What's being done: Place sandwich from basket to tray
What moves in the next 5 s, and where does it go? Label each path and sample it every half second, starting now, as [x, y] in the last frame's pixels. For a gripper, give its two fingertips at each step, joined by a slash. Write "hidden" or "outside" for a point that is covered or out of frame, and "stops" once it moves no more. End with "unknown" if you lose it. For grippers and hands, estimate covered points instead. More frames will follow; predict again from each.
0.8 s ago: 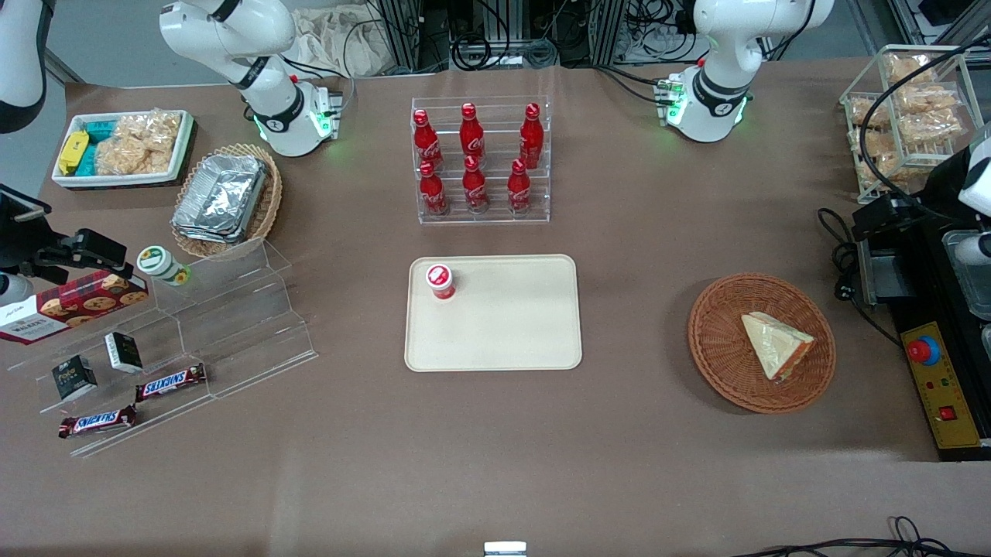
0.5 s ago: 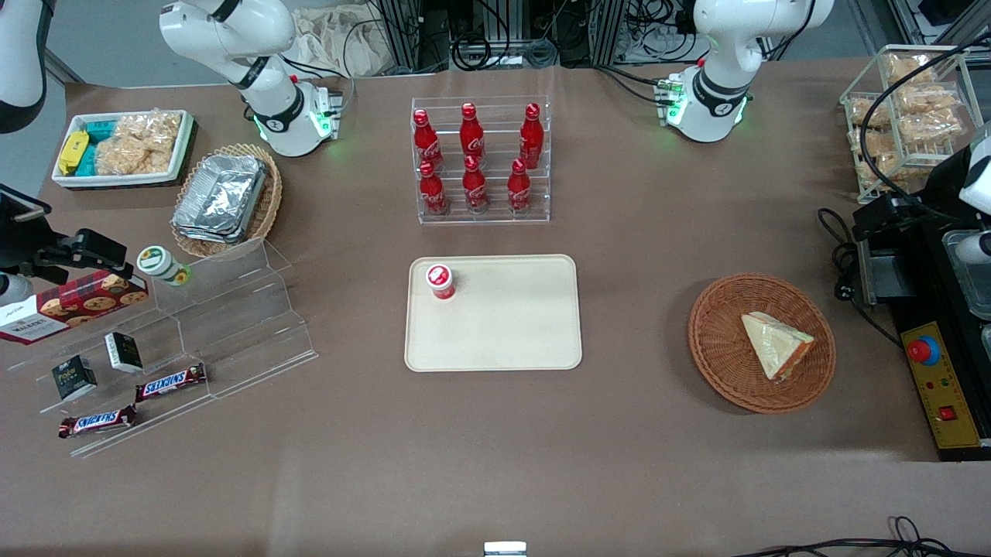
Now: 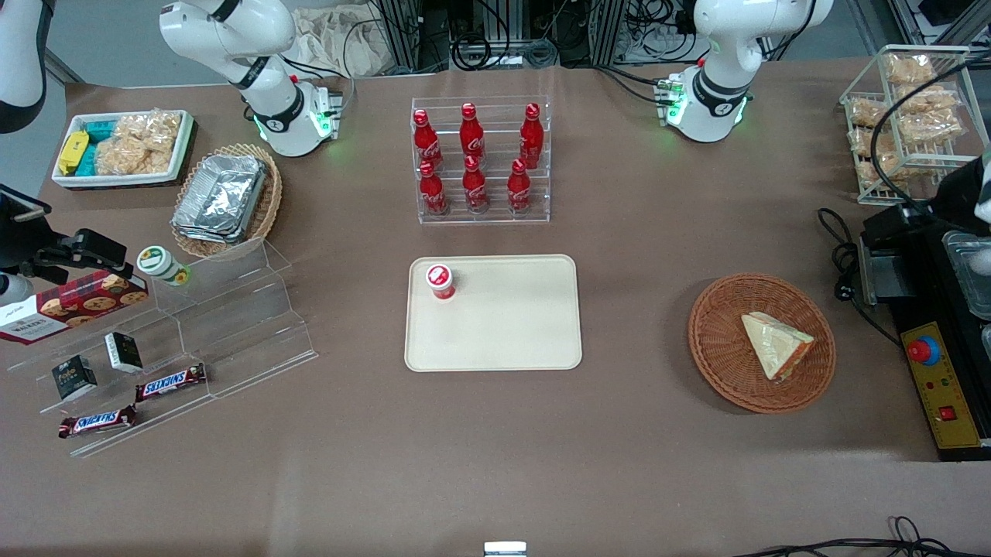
triangular wrapped sandwich: [777, 344] [777, 344] [777, 344] [777, 344] [781, 345] [815, 321] [820, 267] [741, 218] [638, 245] [566, 291] [546, 312]
gripper: [868, 250]/[929, 239] [853, 314]/[899, 300] [806, 344]/[842, 331] [781, 354]/[815, 342] [784, 356]/[799, 351] [819, 342]/[825, 341] [877, 256]/[886, 255] [780, 206]/[789, 204] [647, 247]/[655, 244] [568, 306]/[575, 303] [547, 321]/[553, 317]

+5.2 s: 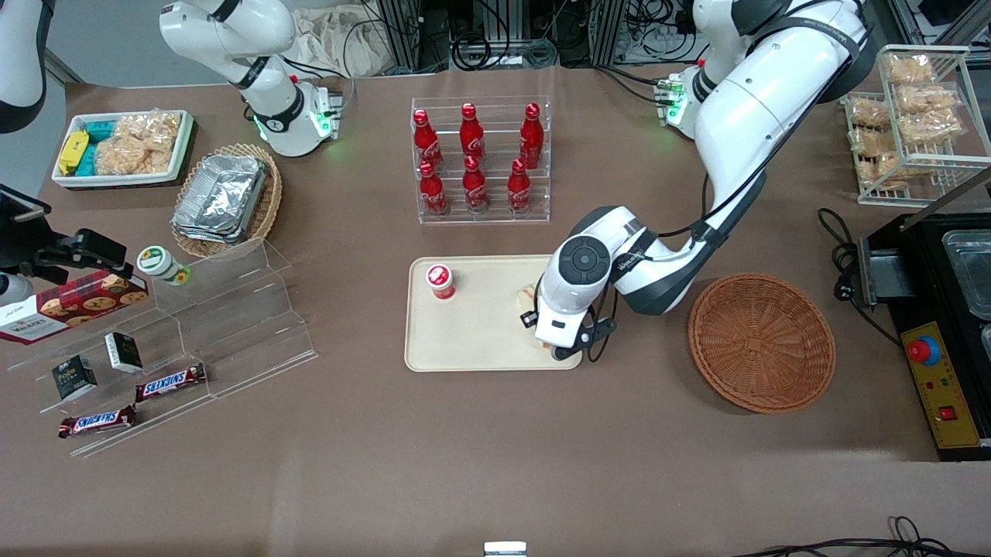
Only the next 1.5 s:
gripper: [545, 325]/[556, 318] [556, 340]/[592, 314] [652, 328]/[692, 294] [749, 318]/[798, 293]

